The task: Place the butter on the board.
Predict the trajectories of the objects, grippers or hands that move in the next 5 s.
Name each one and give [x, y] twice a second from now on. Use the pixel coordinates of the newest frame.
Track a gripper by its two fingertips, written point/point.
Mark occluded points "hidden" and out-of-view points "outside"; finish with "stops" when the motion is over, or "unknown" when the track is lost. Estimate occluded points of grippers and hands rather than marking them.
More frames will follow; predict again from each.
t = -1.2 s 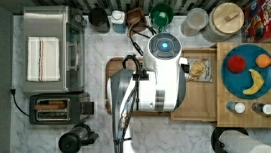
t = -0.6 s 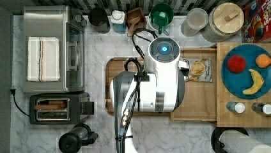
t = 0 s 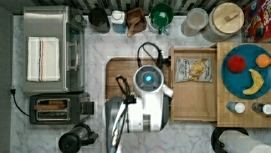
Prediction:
gripper: [146, 93]/[145, 89] [136, 105]/[135, 102] [131, 105]/[131, 102] [127, 99]/[127, 96] [126, 104]/[125, 99] [127, 107]/[125, 92] [127, 107]/[124, 90] [124, 108]/[120, 91] stops

